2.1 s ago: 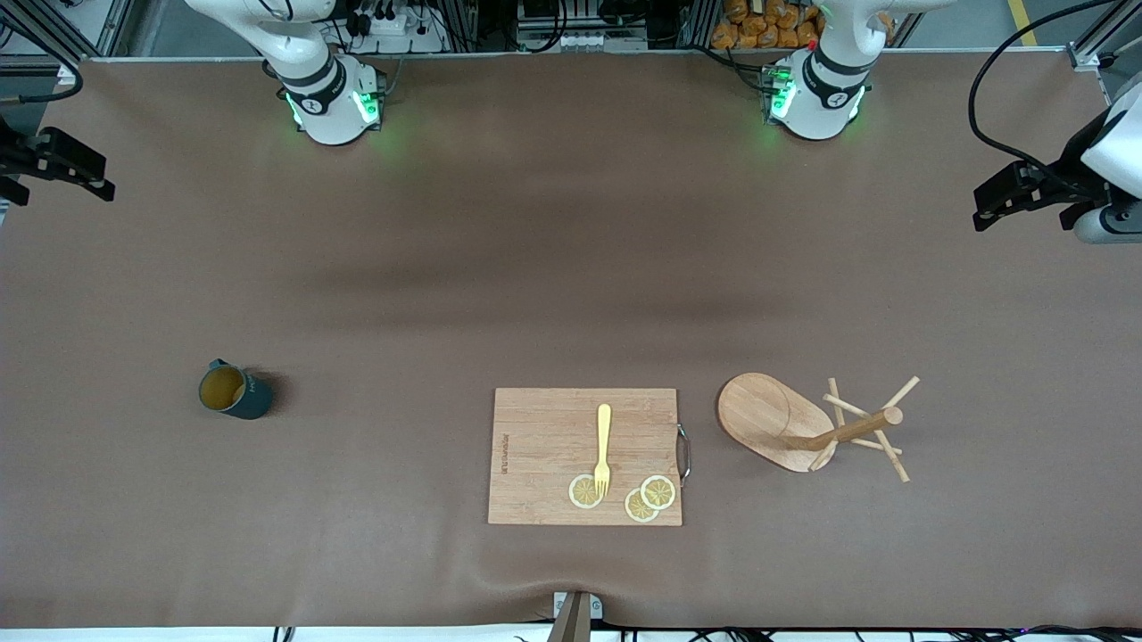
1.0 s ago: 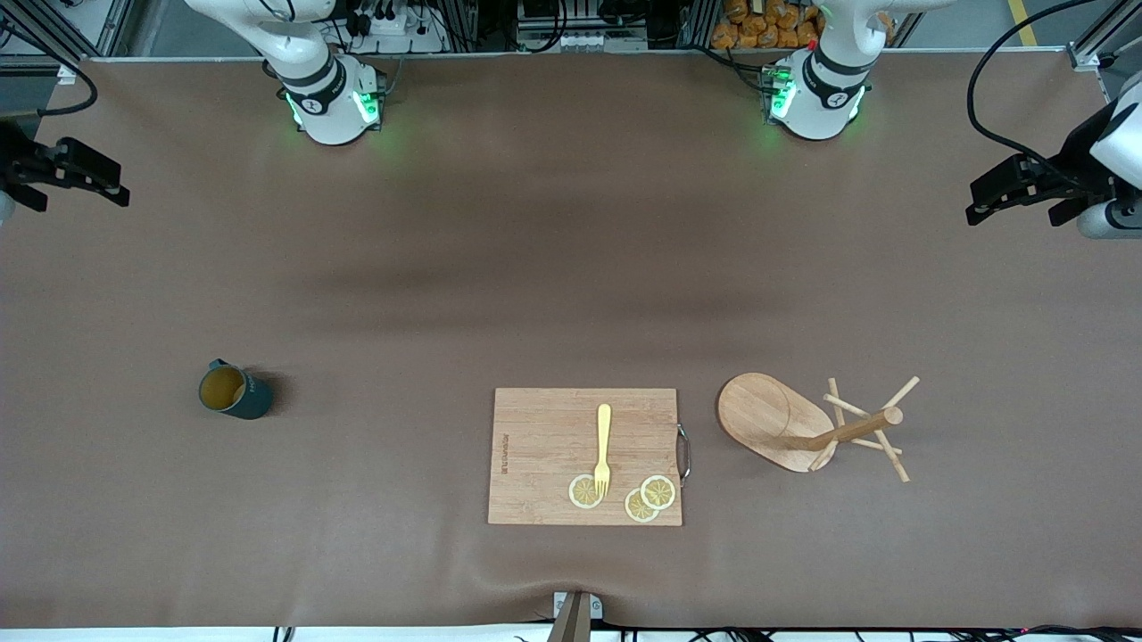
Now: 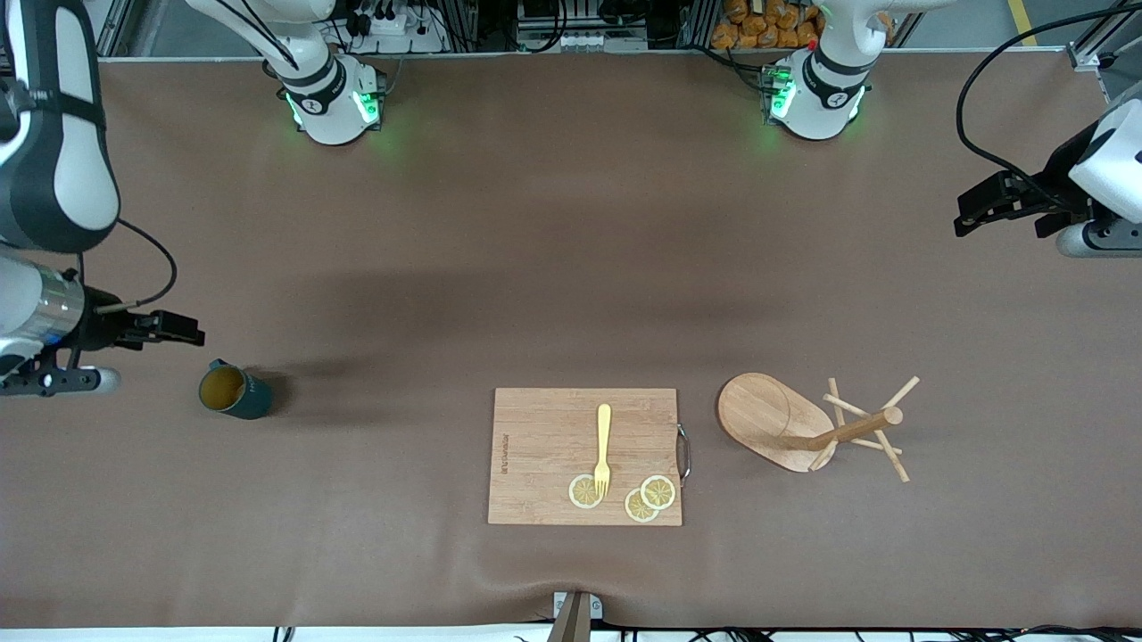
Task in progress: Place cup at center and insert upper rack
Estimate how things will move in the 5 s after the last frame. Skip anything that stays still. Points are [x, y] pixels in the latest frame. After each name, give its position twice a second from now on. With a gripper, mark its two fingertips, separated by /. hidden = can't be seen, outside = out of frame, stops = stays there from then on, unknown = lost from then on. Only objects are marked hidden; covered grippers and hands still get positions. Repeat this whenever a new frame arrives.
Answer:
dark teal cup: [234, 391] [234, 391] [234, 391] [234, 391] [237, 391] [246, 387] [282, 385] [366, 368] [448, 333] [493, 302] [539, 272]
robot's right gripper: [141, 343]/[199, 339] [176, 376]/[227, 373] [209, 393]/[257, 389] [223, 389]/[268, 385] [249, 385]/[264, 384] [254, 386]/[257, 386] [289, 383]/[292, 382] [375, 363]/[378, 362] [470, 316]/[473, 315] [538, 262]/[541, 260] [558, 256]/[560, 254]

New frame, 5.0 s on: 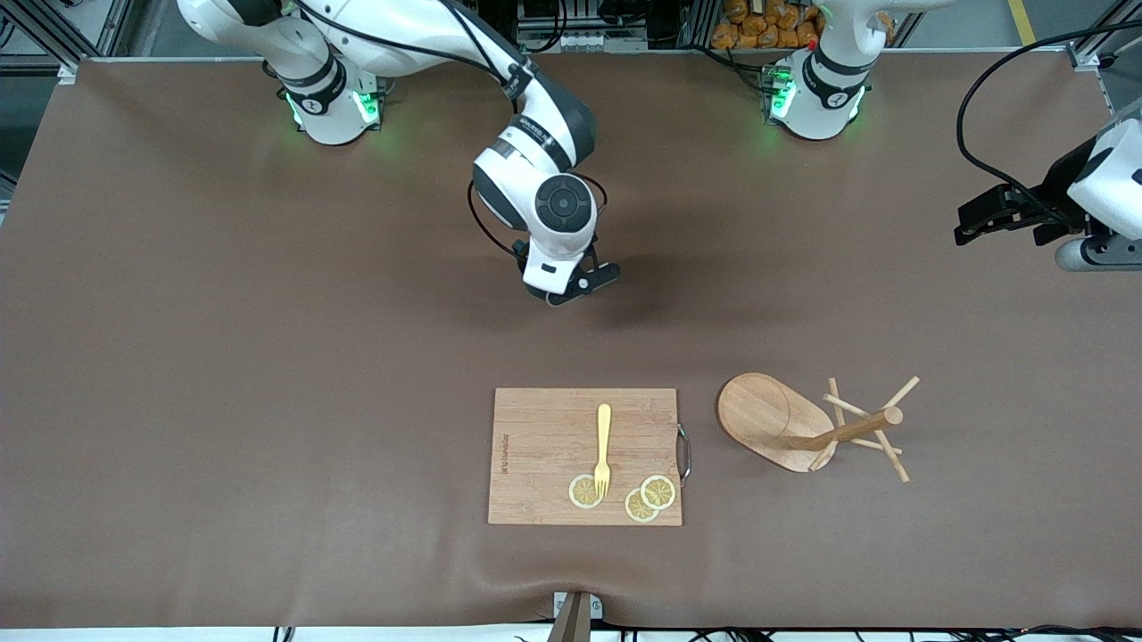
dark teal cup: [542, 269] [552, 262] [561, 255] [571, 248] [575, 248] [579, 248] hidden [580, 248] stops
robot's left gripper: [959, 240]/[1032, 239] [963, 241]/[1035, 241] [963, 242]/[1036, 241] [963, 241]/[1036, 241] [964, 241]/[1036, 241] [965, 239]/[1037, 239] [967, 223]/[1041, 221] [928, 207]/[1001, 200] [853, 197]/[925, 184] [759, 181]/[824, 154] [672, 156]/[732, 124]
robot's right gripper: [559, 257]/[562, 255] [577, 252]/[580, 250] [585, 241]/[588, 240] [588, 236]/[591, 235] [592, 235]/[598, 233] [586, 243]/[615, 231] [570, 243]/[610, 227] [446, 257]/[508, 240] [181, 276]/[252, 274] [37, 272]/[114, 276] [40, 276]/[118, 278]

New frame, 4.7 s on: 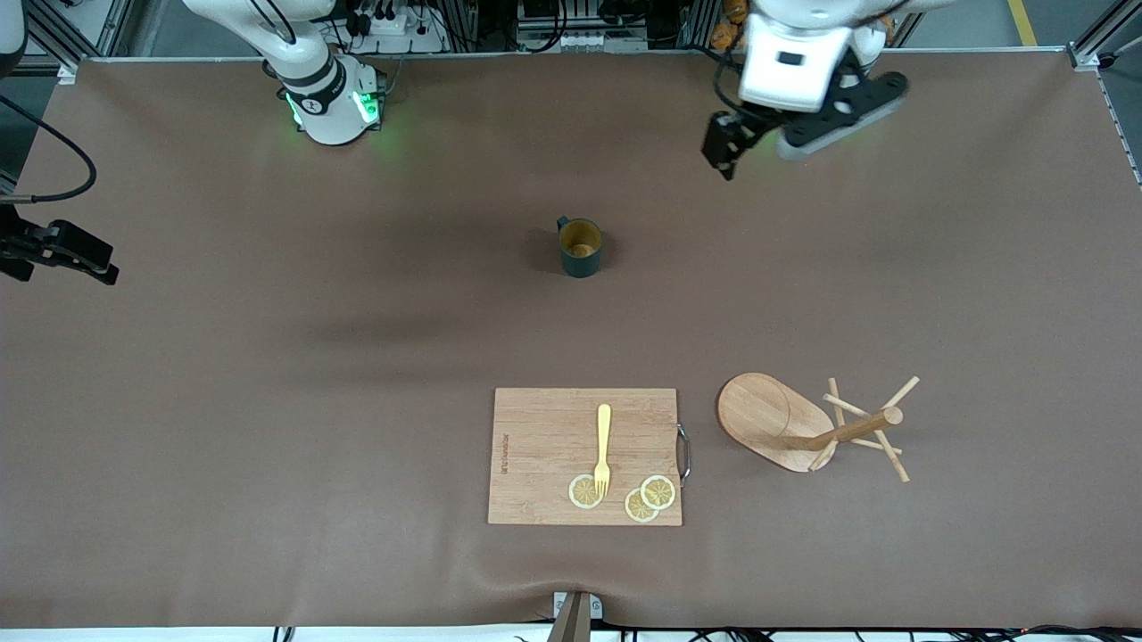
robot's left gripper: [727, 175]/[789, 144] [645, 156]/[702, 122] [574, 164]/[619, 129] [551, 179]/[588, 147] [559, 195]/[591, 165] [555, 210]/[587, 186] [557, 227]/[584, 210] [558, 236]/[584, 220] [564, 239]/[579, 229] [567, 237]/[575, 232] [554, 235]/[562, 230]
robot's right gripper: [32, 275]/[111, 278] [41, 274]/[119, 276] [48, 270]/[124, 272] [87, 249]/[156, 247] [85, 246]/[153, 245] [67, 245]/[137, 246] [65, 245]/[135, 246] [66, 246]/[136, 247] [67, 246]/[138, 247] [71, 248]/[142, 248] [77, 249]/[147, 248]

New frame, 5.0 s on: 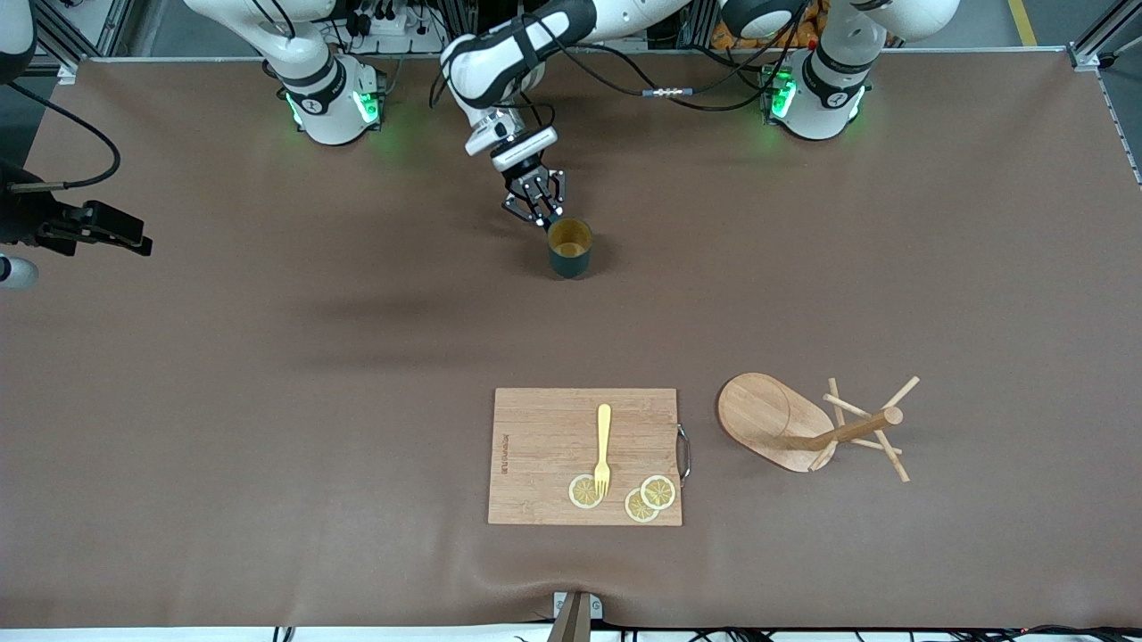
dark teal cup: [569, 246] [565, 227] [577, 211] [595, 213] [633, 244] [672, 259] [710, 279] [760, 299] [800, 312] [837, 333] [854, 361]
robot's left gripper: [552, 234]/[561, 229] [542, 215]/[551, 209] [552, 195]/[561, 188] [568, 195]/[577, 187] [608, 235]/[615, 224] [650, 242]/[656, 230] [694, 264]/[699, 251] [762, 286]/[765, 272] [813, 298]/[814, 284] [860, 317]/[858, 302] [884, 351]/[880, 336]

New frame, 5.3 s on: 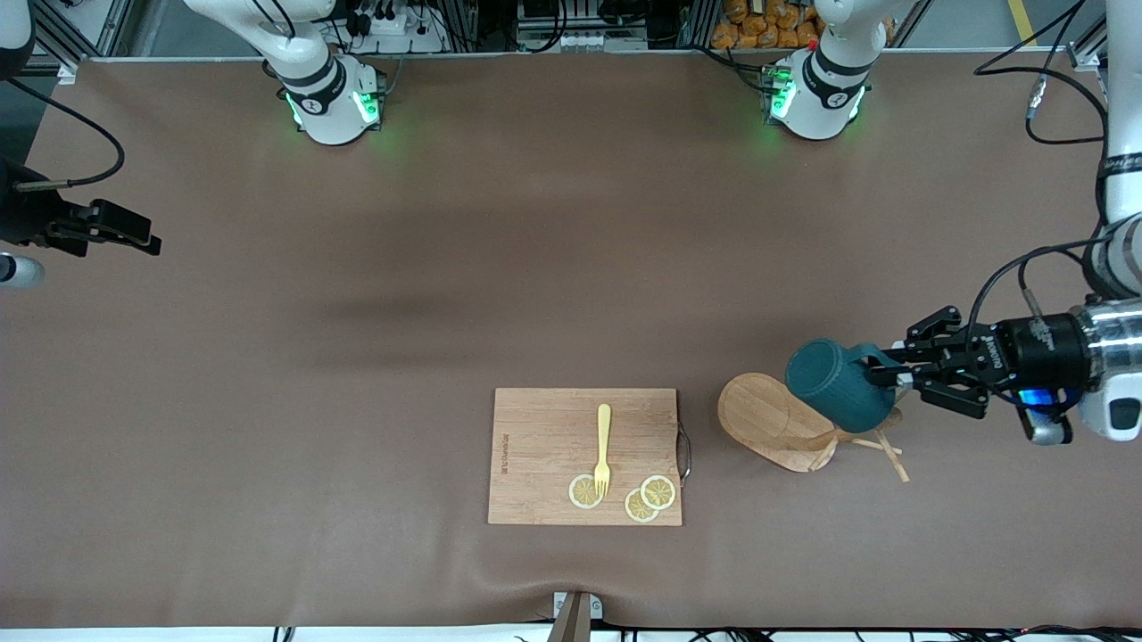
dark teal cup: [840, 383] [822, 381] [807, 380] [811, 383] [814, 386] [818, 389] [819, 392] [821, 396] stops
robot's left gripper: [873, 376]/[870, 361] [845, 379]/[843, 365] [834, 375]/[833, 361] [832, 377]/[831, 363] [838, 380]/[837, 366] [844, 387]/[842, 374] [852, 394]/[850, 381] stops

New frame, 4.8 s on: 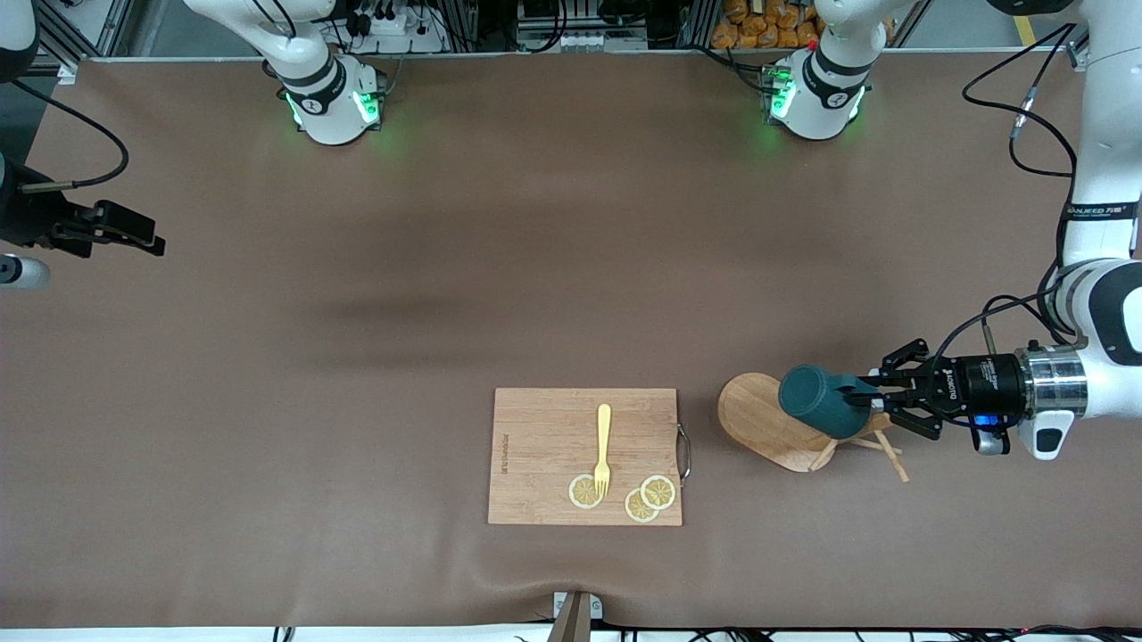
robot's left gripper: [852, 399]/[850, 386] [856, 401]/[854, 387] [859, 407]/[856, 384] [881, 428]/[871, 368] [894, 432]/[882, 372] [933, 423]/[915, 362] [949, 407]/[933, 346] [966, 396]/[948, 335] [976, 385]/[958, 326] [983, 371]/[971, 314] [978, 353]/[978, 302]
robot's right gripper: [93, 251]/[160, 248] [93, 250]/[160, 248] [93, 250]/[160, 248] [93, 250]/[160, 248] [93, 250]/[160, 248] [91, 251]/[159, 248] [90, 251]/[160, 248] [89, 251]/[158, 247] [80, 247]/[151, 244] [78, 235]/[149, 232] [79, 230]/[150, 227]

